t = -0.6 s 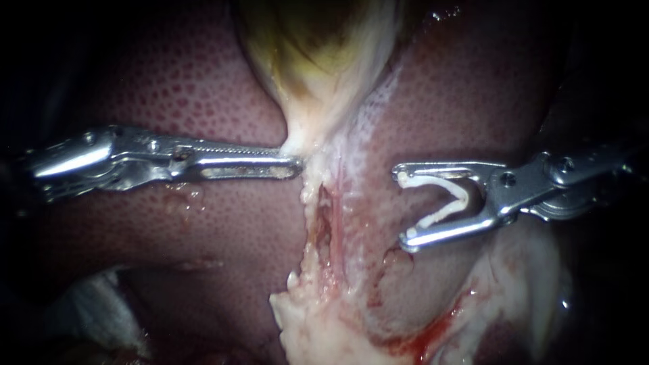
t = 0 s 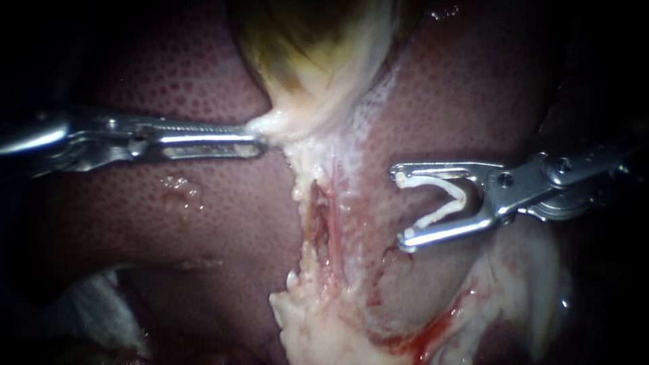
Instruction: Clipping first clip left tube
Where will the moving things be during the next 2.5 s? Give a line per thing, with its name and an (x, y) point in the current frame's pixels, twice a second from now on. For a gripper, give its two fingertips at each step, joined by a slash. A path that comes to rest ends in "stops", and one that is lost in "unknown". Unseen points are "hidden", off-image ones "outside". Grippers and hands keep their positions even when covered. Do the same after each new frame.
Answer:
white surgical clip: (433, 202) (429, 202) (369, 221) (316, 242) (291, 256) (278, 265)
yellow-green gallbladder: (313, 63) (300, 59) stops
left gripper: (263, 134)/(265, 147) (216, 100)/(219, 117) (216, 103)/(219, 120) (218, 106)/(221, 123) stops
right gripper: (392, 171)/(400, 243) (389, 171)/(396, 243) (336, 192)/(336, 257) (292, 217)/(282, 275) (264, 233)/(259, 289) (248, 245)/(250, 296)

